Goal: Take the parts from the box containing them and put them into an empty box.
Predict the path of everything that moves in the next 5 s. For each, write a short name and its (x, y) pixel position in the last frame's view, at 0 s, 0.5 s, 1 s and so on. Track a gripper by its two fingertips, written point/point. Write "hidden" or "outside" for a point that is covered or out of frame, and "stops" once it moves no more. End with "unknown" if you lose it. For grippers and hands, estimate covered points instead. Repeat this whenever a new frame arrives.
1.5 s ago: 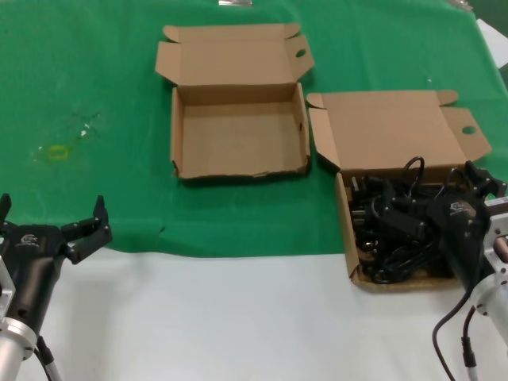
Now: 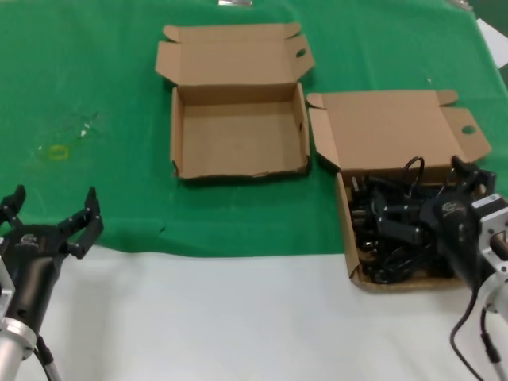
black coiled power cord: (409, 204) (409, 204) (409, 204) (409, 204) (409, 204) (409, 204) (409, 204) (407, 204) (406, 189) (398, 138) (318, 113)
robot's left gripper: (17, 196)/(87, 195) (33, 191)/(74, 190) (48, 189)/(61, 188) stops
robot's right gripper: (380, 192)/(454, 161) (386, 213)/(439, 152) (428, 228)/(441, 148) (445, 238)/(430, 161) (437, 237)/(418, 165) (431, 229)/(413, 166) (431, 227)/(418, 182) (418, 212)/(413, 194) (425, 212)/(422, 201) (404, 148)/(403, 136) (325, 120)/(324, 108)

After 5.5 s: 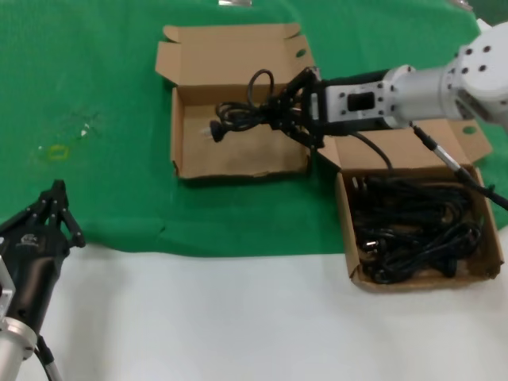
black coiled power cord: (264, 113) (256, 117) (249, 120) (246, 121) (248, 124) (251, 128) stops
robot's left gripper: (52, 188)/(57, 188) (52, 188)/(57, 188) (52, 188)/(57, 188) (52, 188)/(57, 188) (52, 188)/(57, 188) (52, 188)/(57, 188) (52, 188)/(57, 188) (51, 188)/(58, 188) (43, 189)/(65, 189) (24, 194)/(81, 192) (11, 199)/(91, 197)
robot's right gripper: (267, 120)/(266, 109) (240, 127)/(239, 116) (245, 129)/(244, 119) (241, 127)/(239, 116) (243, 128)/(241, 112) (245, 131)/(243, 98) (251, 122)/(256, 65) (256, 123)/(270, 50) (256, 139)/(284, 70) (269, 154)/(312, 95) (296, 166)/(352, 119)

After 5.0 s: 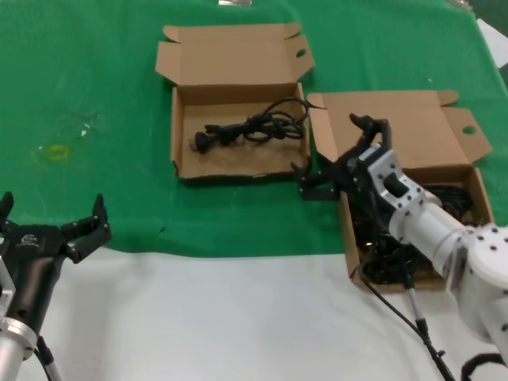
robot's right gripper: (296, 166)/(352, 119) (335, 175)/(403, 143) (381, 183)/(458, 165) (385, 183)/(463, 167) stops

